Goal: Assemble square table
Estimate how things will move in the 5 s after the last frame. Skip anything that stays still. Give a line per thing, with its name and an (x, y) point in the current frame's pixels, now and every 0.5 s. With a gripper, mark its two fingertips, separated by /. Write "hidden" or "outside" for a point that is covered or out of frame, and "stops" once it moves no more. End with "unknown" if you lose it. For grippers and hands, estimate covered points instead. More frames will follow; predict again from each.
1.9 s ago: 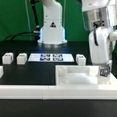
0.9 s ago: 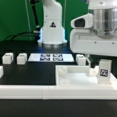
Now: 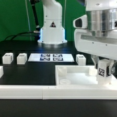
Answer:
gripper: (100, 70)/(109, 72) (104, 69)/(107, 73) (106, 69)/(105, 73) (105, 69)/(104, 73) (110, 58)/(109, 65) (112, 54)/(113, 60) (112, 54)/(112, 61) (112, 54)/(113, 60) (110, 49)/(115, 54) (106, 50)/outside (90, 54)/(106, 56)

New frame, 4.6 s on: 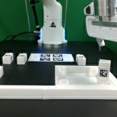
white table leg with tags: (81, 60) (81, 60) (81, 60) (81, 60) (81, 60) (81, 60) (81, 60) (81, 60) (80, 59) (77, 55) (72, 48)
gripper: (105, 51)/outside (88, 55)/(105, 57) (86, 56)/(105, 56) (82, 58)/(98, 56) (81, 57)/(97, 56) (74, 57)/(90, 57) (73, 58)/(89, 58) (73, 59)/(88, 60) (76, 59)/(85, 60) (77, 60)/(83, 60) (69, 48)/(76, 48)

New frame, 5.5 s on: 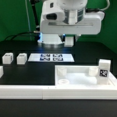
white table leg with tags: (69, 41) (67, 42) (68, 47) (66, 52) (64, 56) (62, 59) (64, 62) (68, 66) (66, 67) (66, 69) (65, 70)
gripper: (65, 41)/(73, 41) (63, 39)/(72, 39) (63, 41)/(72, 41) (59, 45)/(70, 46) (61, 45)/(71, 46) (46, 47)/(57, 48) (62, 57)/(73, 57) (63, 58)/(74, 58) (60, 60)/(71, 60) (61, 62)/(71, 63) (56, 62)/(76, 64)

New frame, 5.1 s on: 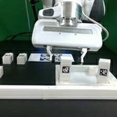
gripper: (55, 62)/(77, 64) (55, 62)/(77, 64) (49, 59)/(72, 60) (51, 57)/(75, 55) (55, 66)/(79, 63) (58, 67)/(78, 65) (60, 66)/(71, 66) (58, 67)/(66, 69) (62, 66)/(62, 69) (63, 65)/(72, 69) (59, 66)/(78, 68)

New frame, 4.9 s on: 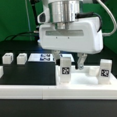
gripper: (61, 65)/(77, 69) (53, 67)/(76, 66) (59, 66)/(69, 67) (59, 66)/(65, 68) (67, 65)/(66, 69) (63, 63)/(71, 70) (60, 64)/(78, 69) (54, 69)/(77, 70) (60, 69)/(69, 70) (59, 68)/(65, 71) (65, 68)/(63, 71)

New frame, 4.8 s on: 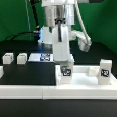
gripper: (63, 68)/(64, 71) (65, 68)/(63, 71) (62, 66)/(72, 72) (58, 68)/(77, 71) (60, 68)/(73, 70) (63, 68)/(71, 71) (68, 68)/(70, 71) (69, 68)/(67, 72) (65, 68)/(74, 73) (56, 70)/(76, 72) (58, 71)/(72, 72)

